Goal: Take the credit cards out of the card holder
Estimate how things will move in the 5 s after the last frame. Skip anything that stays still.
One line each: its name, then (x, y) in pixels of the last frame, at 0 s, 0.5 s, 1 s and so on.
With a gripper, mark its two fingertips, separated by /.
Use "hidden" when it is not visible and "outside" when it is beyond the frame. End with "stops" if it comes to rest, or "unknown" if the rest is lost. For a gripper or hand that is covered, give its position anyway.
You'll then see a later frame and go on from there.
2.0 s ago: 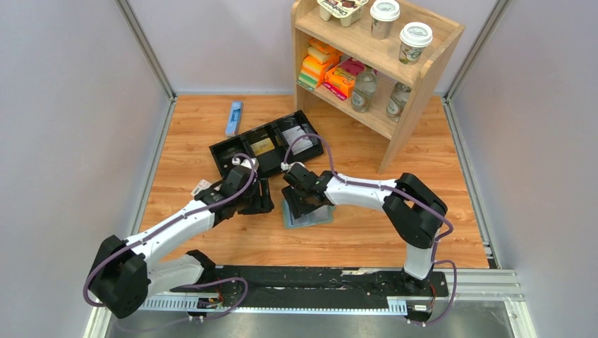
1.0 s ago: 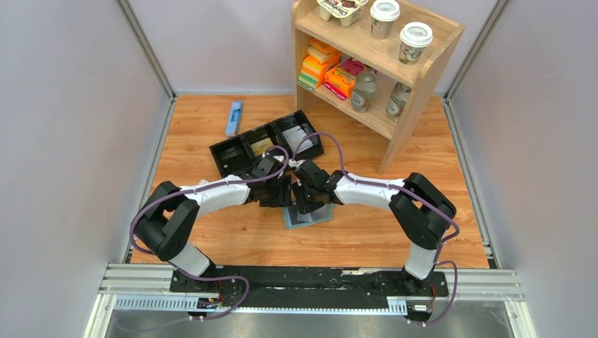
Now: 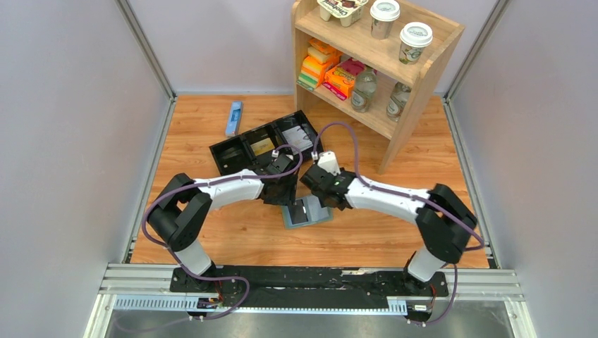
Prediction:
robot's left gripper: (277, 204)/(291, 206) (272, 207)/(286, 209) (272, 212)/(286, 214) (280, 212)/(290, 213) (284, 211)/(286, 212) (284, 212)/(286, 212) (283, 212)/(285, 212) (289, 205)/(292, 206) (290, 213)/(290, 213) stops
robot's right gripper: (330, 198)/(344, 193) (308, 199)/(317, 196) (300, 208)/(307, 207) (298, 210)/(304, 209) (297, 210)/(302, 209) (299, 208)/(306, 208) (299, 208)/(306, 208) (299, 204)/(308, 204) (300, 208)/(309, 209) (299, 209)/(304, 209) (296, 207)/(297, 208)

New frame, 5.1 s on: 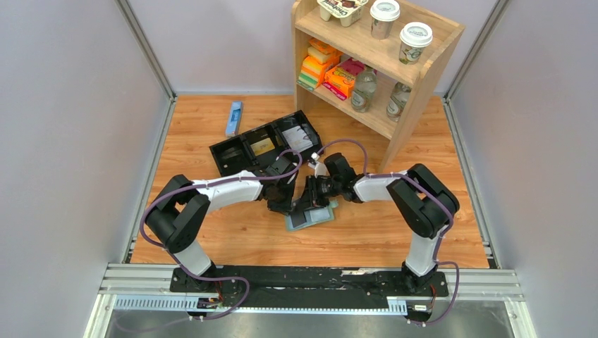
black credit card: (298, 215) (299, 214) (302, 212) (305, 211) (309, 211) (322, 210) (330, 197) (316, 205) (309, 212) (307, 214) (279, 196)
robot's left gripper: (289, 214)/(289, 214) (289, 214)/(289, 214) (289, 214)/(289, 214) (289, 214)/(289, 214) (289, 214)/(289, 214) (289, 212)/(289, 212) (278, 197)/(293, 199) (283, 174)/(294, 187) (301, 191)/(301, 208) (305, 210)/(305, 210) (281, 184)/(281, 184)
robot's right gripper: (295, 209)/(297, 209) (295, 210)/(298, 211) (301, 209)/(303, 209) (306, 209)/(307, 209) (312, 207)/(312, 207) (326, 209)/(326, 209) (333, 193)/(333, 193) (319, 196)/(319, 195) (312, 214)/(312, 213) (310, 215)/(310, 214) (310, 201)/(327, 180)

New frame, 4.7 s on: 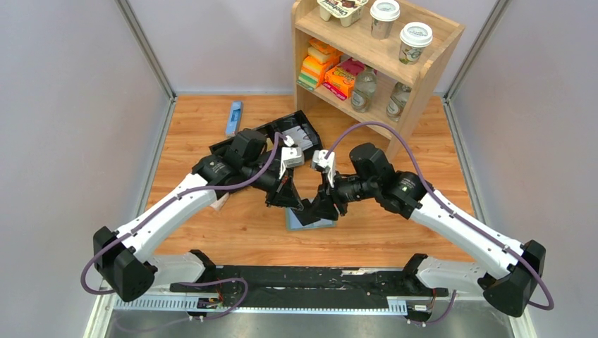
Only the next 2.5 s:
black credit card: (306, 212) (255, 180) (235, 168) stops
robot's left gripper: (303, 207)/(303, 207) (250, 170)/(250, 170) (231, 159)/(231, 159) (240, 163)/(244, 161) (211, 156)/(233, 146) (161, 166)/(189, 155)
robot's right gripper: (309, 215)/(311, 206) (320, 184)/(344, 170) (341, 171)/(370, 163) (348, 170)/(378, 163) (365, 164)/(397, 162) (398, 159)/(433, 166)

